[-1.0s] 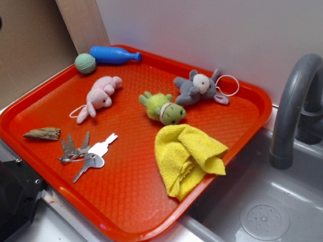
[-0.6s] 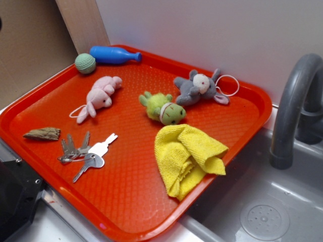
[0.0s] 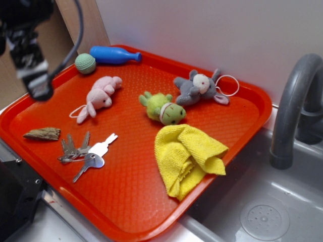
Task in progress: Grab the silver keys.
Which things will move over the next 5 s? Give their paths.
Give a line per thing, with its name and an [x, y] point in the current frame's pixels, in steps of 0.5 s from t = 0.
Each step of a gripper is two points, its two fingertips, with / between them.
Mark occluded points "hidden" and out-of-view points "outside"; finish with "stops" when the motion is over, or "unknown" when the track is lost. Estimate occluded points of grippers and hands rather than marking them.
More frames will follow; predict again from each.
robot's right gripper: [47, 67]/[56, 87] [38, 122]/[41, 156] [59, 130]/[68, 162] [69, 141]/[69, 173] [84, 143]/[86, 176] [92, 155]/[93, 173] [86, 157]/[87, 166] [88, 159]/[88, 168] [87, 151]/[89, 177] [92, 149]/[95, 181] [97, 151]/[102, 177]

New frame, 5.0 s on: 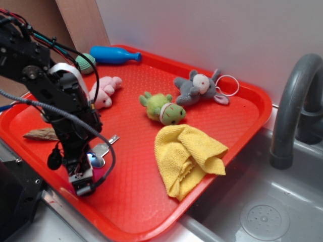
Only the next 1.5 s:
silver keys: [90, 156] [81, 125] [73, 94] [66, 69]
robot's right gripper: [97, 151]/[102, 177] [101, 153]/[103, 166] [92, 126]/[95, 134] [66, 26]/[71, 29]

